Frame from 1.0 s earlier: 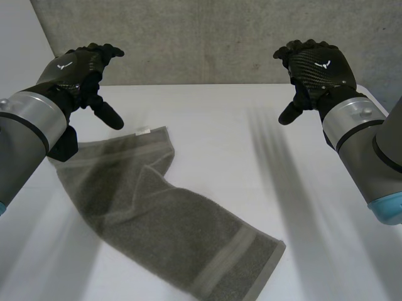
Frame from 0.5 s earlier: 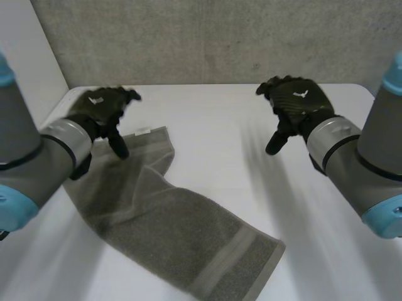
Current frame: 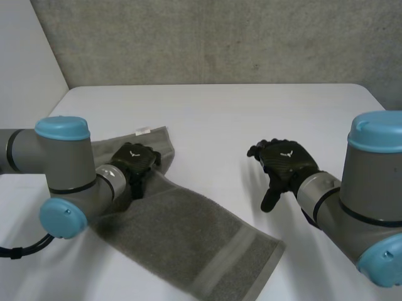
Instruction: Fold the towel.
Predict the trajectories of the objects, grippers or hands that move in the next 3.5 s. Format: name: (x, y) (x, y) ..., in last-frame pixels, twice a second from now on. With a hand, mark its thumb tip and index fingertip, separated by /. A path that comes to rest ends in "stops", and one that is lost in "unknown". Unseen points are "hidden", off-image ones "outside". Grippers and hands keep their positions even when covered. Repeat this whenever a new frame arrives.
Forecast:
grey towel: (167, 214) (170, 210) (175, 188) (187, 99) (201, 148) (208, 159) (213, 160) (217, 161)
left hand: (138, 196)/(158, 163) (139, 154)/(150, 137) (130, 134)/(141, 115) (125, 53)/(131, 41) (152, 179)/(160, 163) (157, 205)/(168, 184) (157, 207)/(171, 180) (156, 208)/(173, 178)
right hand: (265, 209)/(248, 154) (242, 194)/(236, 142) (202, 173)/(198, 134) (251, 48)/(244, 35) (252, 157)/(241, 141) (266, 179)/(256, 163) (283, 179)/(275, 163) (294, 179)/(287, 163)

